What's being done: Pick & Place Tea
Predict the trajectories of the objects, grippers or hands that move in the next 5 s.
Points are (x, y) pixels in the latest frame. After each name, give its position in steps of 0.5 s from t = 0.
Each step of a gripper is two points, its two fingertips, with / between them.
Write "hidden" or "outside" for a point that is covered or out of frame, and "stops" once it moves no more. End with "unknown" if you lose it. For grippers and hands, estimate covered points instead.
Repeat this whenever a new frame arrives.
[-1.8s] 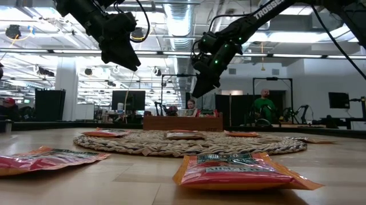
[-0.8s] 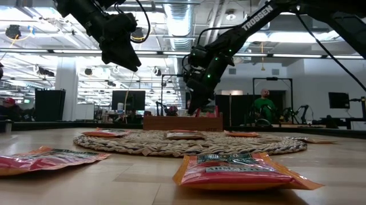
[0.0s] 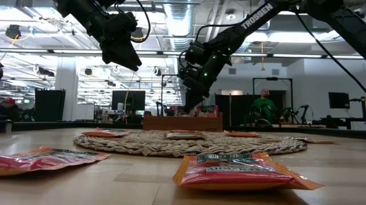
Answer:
robot's left gripper: (139, 69)/(141, 65) (140, 69)/(142, 64) (141, 67)/(144, 63) (141, 67)/(144, 63) (135, 72)/(138, 67) (125, 78)/(127, 73) stops
robot's right gripper: (184, 111)/(184, 111) (183, 111)/(183, 111) (185, 111)/(185, 111) (183, 106)/(185, 105) (203, 77)/(203, 80) (248, 63)/(245, 70) (284, 94)/(280, 99) (296, 126)/(290, 128) (302, 138)/(295, 139) (308, 144)/(301, 144) (303, 142)/(303, 142)

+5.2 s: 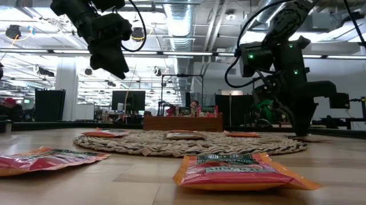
beige tea packet: (308, 138) (264, 101) (219, 91) (183, 90) (181, 96) (182, 102) (183, 104) (184, 111) (185, 113) stops
robot's left gripper: (126, 77)/(128, 71) (128, 76)/(131, 70) (129, 76)/(131, 70) (120, 90)/(124, 85) (121, 84)/(124, 79) (117, 59)/(119, 51) (112, 55)/(113, 46) stops
robot's right gripper: (301, 138)/(301, 138) (265, 96)/(265, 96) (209, 68)/(209, 68) (184, 85)/(184, 85) (184, 89)/(184, 89) (183, 94)/(183, 94) (183, 94)/(183, 94) (183, 104)/(183, 104) (185, 106)/(185, 106) stops

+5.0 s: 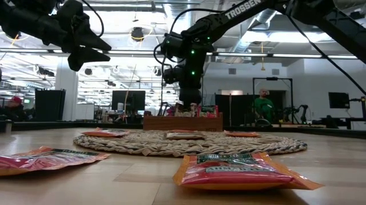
robot's left gripper: (111, 57)/(111, 48) (111, 57)/(111, 48) (109, 61)/(110, 51) (107, 64)/(108, 55) (107, 64)/(108, 54) (107, 65)/(107, 54) (106, 66)/(107, 55) (104, 68)/(104, 58) (106, 66)/(106, 56) stops
robot's right gripper: (185, 107)/(184, 107) (188, 98)/(188, 96) (220, 51)/(219, 53) (282, 31)/(278, 36) (359, 66)/(352, 72) outside outside outside outside outside outside

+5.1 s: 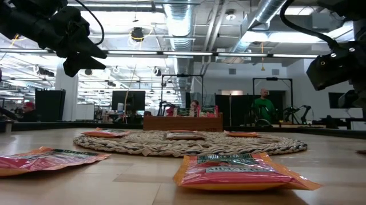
beige tea packet: (364, 152) (357, 136) (300, 101) (231, 77) (202, 81) (189, 93) (184, 99) (184, 108) (184, 114) stops
robot's right gripper: outside outside (305, 76)/(305, 76) (231, 66)/(231, 66) (204, 69)/(204, 69) (189, 85)/(189, 85) (190, 90)/(190, 90) (192, 103)/(192, 103) (191, 105)/(191, 105) (187, 104)/(186, 102) (202, 91)/(200, 88)

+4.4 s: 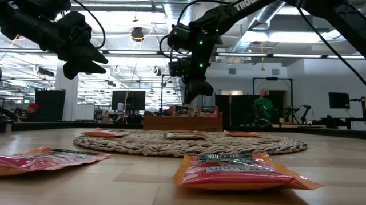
robot's left gripper: (107, 70)/(108, 62) (107, 70)/(108, 62) (106, 68)/(106, 58) (104, 72)/(104, 61) (103, 82)/(104, 72) (107, 79)/(107, 71) stops
robot's right gripper: (186, 103)/(185, 102) (199, 95)/(197, 91) (226, 57)/(222, 60) (202, 75)/(196, 77) (191, 105)/(183, 106) (195, 131)/(190, 131) (193, 130)/(189, 130) (191, 130)/(190, 130) (208, 128)/(202, 129) (204, 119)/(202, 122) (200, 130)/(203, 132)

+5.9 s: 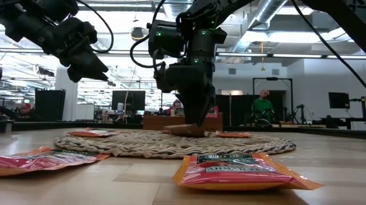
beige tea packet: (185, 130) (197, 93) (191, 85) (181, 83) (181, 92) (184, 103) (185, 109) (185, 113) (185, 117) stops
round woven placemat: (175, 143) (185, 144) stops
red and orange tea packet: (93, 133) (104, 134) stops
red and orange tea packet: (234, 135) (242, 134) stops
robot's right gripper: (194, 139)/(195, 139) (201, 99)/(201, 99) (182, 57)/(182, 57) (179, 74)/(179, 74) (178, 92)/(178, 92) (186, 102)/(186, 102) (183, 106)/(183, 106) (180, 105)/(180, 105) (185, 109)/(184, 106) (188, 94)/(187, 90) (213, 67)/(214, 66)

